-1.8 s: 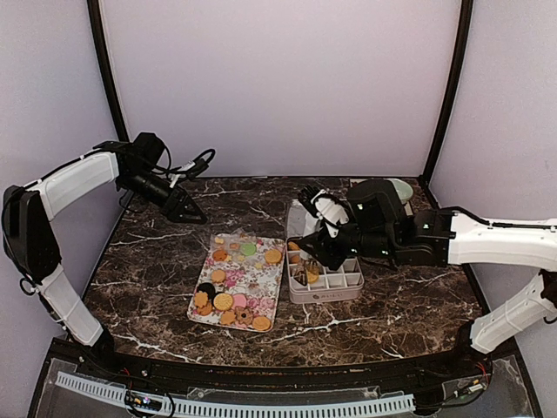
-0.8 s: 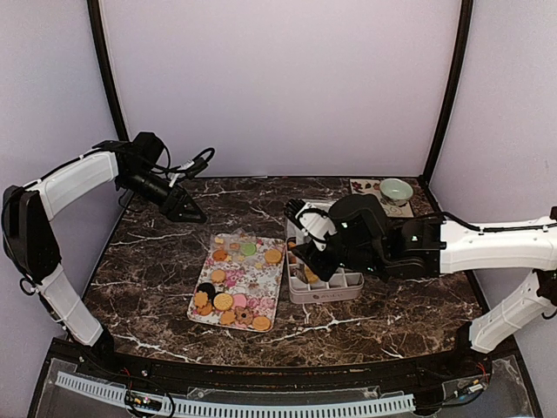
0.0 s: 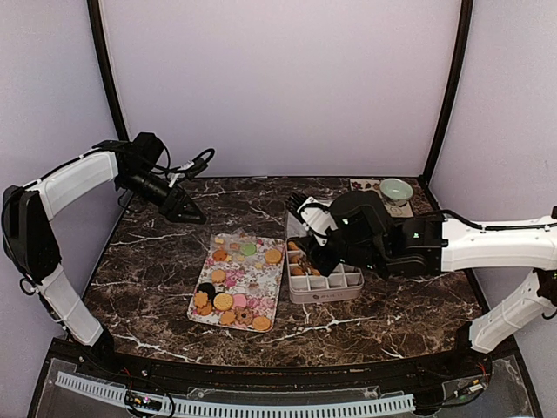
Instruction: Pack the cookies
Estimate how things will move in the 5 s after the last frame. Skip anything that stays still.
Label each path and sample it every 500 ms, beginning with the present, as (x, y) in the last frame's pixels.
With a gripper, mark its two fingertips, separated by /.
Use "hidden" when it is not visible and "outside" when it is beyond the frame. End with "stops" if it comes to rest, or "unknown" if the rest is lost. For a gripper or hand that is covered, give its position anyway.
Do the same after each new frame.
white-handled metal tongs: (304, 245) (309, 240) (315, 235) (319, 233) (320, 233) (320, 229) (272, 231) (226, 237) (216, 244) (216, 247) (268, 222)
round golden cookie: (218, 276) (218, 276) (218, 276) (218, 276) (218, 276) (218, 276) (218, 276) (218, 276) (218, 276) (221, 276) (264, 250)
robot's left gripper: (199, 213)/(204, 221) (198, 211)/(204, 219) (198, 211)/(204, 219) (198, 209)/(204, 217) (198, 209)/(204, 217) (198, 209)/(203, 217) (185, 207)/(192, 211) (176, 215)/(184, 217) stops
robot's right gripper: (297, 242)/(305, 232) (306, 233)/(313, 225) (309, 227)/(316, 220) (310, 226)/(316, 219) (310, 232)/(316, 224) (313, 225)/(324, 213) (282, 201)/(294, 191) (212, 232)/(223, 221) (207, 240)/(217, 229) (209, 244)/(216, 236) (243, 212)/(252, 203)

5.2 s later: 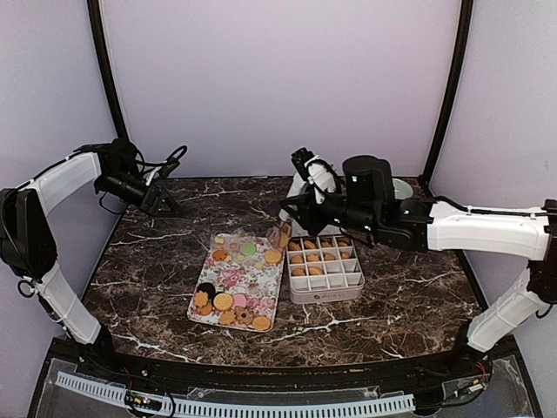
white-handled metal tongs: (290, 212) (339, 233) (326, 234) (293, 235) (238, 249) (212, 264) (194, 274) (214, 255) (265, 210) (272, 212) (255, 224)
round golden cookie: (282, 239) (333, 262) (333, 264) (334, 268) (334, 271) hidden hidden hidden (334, 271) stops
robot's right gripper: (281, 204)/(291, 196) (332, 226)/(342, 219) (331, 228)/(344, 219) (318, 214)/(331, 205) (226, 245)/(237, 232) (183, 264)/(192, 249) (183, 272)/(191, 259) (197, 254)/(204, 245) (287, 208)/(295, 202) (331, 218)/(338, 213) (212, 218)/(219, 211)

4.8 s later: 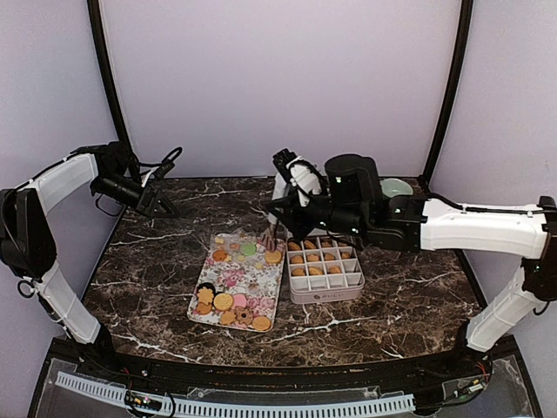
white-handled metal tongs: (276, 212) (219, 244) (192, 263) (194, 268) (197, 270) (232, 252) (320, 223) (357, 231) (357, 232) (312, 232) (254, 263)
flower-shaped golden cookie: (205, 295) (205, 295) (205, 295) (205, 296) (205, 296) (236, 280) (316, 251) (354, 259) (355, 265) (355, 267) hidden
robot's right gripper: (266, 207)/(273, 201) (184, 256)/(192, 245) (181, 260)/(190, 246) (182, 267)/(191, 254) (187, 265)/(191, 258) (205, 241)/(210, 234) (322, 220)/(329, 215) (352, 224)/(359, 219) (349, 228)/(361, 220) (325, 205)/(338, 195) (235, 267)/(245, 252)

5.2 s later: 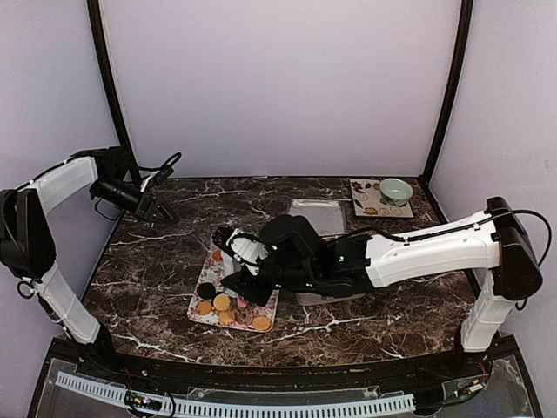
white-handled metal tongs: (233, 286) (231, 282) (212, 286) (210, 288) (211, 287) (217, 280) (254, 241) (307, 246) stops
leaf-shaped golden cookie: (227, 318) (225, 318) (227, 316) (227, 314) (229, 314) (232, 305) (260, 269) (311, 276) (310, 278) stops
robot's right gripper: (223, 282)/(233, 267) (220, 280)/(229, 265) (202, 283)/(210, 269) (201, 284)/(209, 268) (201, 284)/(208, 270) (204, 281)/(209, 271) (249, 225)/(256, 217) (302, 238)/(309, 231) stops

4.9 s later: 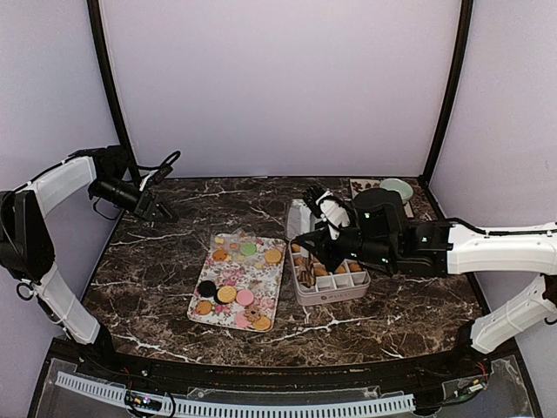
white-handled metal tongs: (305, 246) (305, 248) (265, 237) (211, 261) (196, 264) (195, 257) (196, 254) (201, 252) (199, 252) (204, 252) (224, 242)
black sandwich cookie: (207, 289) (207, 289) (207, 289) (207, 289) (208, 285) (210, 280) (211, 280) (216, 279) (215, 281) (217, 280) (231, 272)
robot's left gripper: (168, 219)/(177, 220) (168, 219)/(177, 220) (168, 219)/(177, 220) (167, 223)/(176, 224) (166, 225)/(175, 226) (166, 225)/(175, 226) (166, 225)/(175, 226) (166, 225)/(175, 226) (166, 224)/(175, 225) (174, 224)/(181, 223) (180, 228)/(188, 228)
robot's right gripper: (299, 238)/(306, 232) (297, 240)/(309, 229) (270, 225)/(282, 213) (194, 263)/(204, 247) (183, 261)/(193, 246) (184, 256)/(194, 241) (185, 248)/(196, 234) (188, 240)/(199, 226) (188, 241)/(197, 230) (196, 240)/(203, 232) (209, 226)/(216, 218)

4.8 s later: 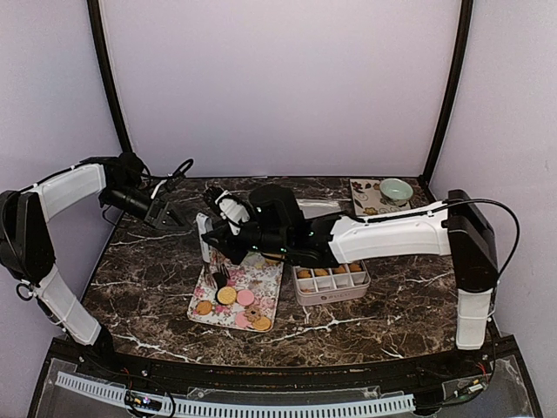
white-handled metal tongs: (210, 252) (255, 221) (300, 237) (325, 248) (310, 255) (295, 264) (292, 272) (292, 272) (292, 272) (295, 270) (298, 258)
black sandwich cookie: (219, 280) (257, 255) (303, 270) (328, 279) (326, 280) (326, 281) (326, 282) (326, 282) hidden hidden hidden
robot's left gripper: (183, 228)/(190, 228) (177, 227)/(185, 227) (176, 226)/(184, 227) (176, 226)/(184, 226) (176, 225)/(184, 226) (204, 225)/(208, 228) (231, 236)/(233, 239) (228, 237)/(231, 241) (217, 231)/(221, 235) (214, 230)/(217, 234) (224, 237)/(223, 241)
robot's right gripper: (204, 238)/(211, 230) (249, 203)/(257, 195) (316, 224)/(325, 217) (322, 230)/(332, 223) (320, 229)/(332, 220) (324, 224)/(330, 219) (303, 239)/(319, 224) (284, 275)/(294, 254) (286, 276)/(291, 264) (289, 264)/(289, 263) (297, 243)/(297, 243)

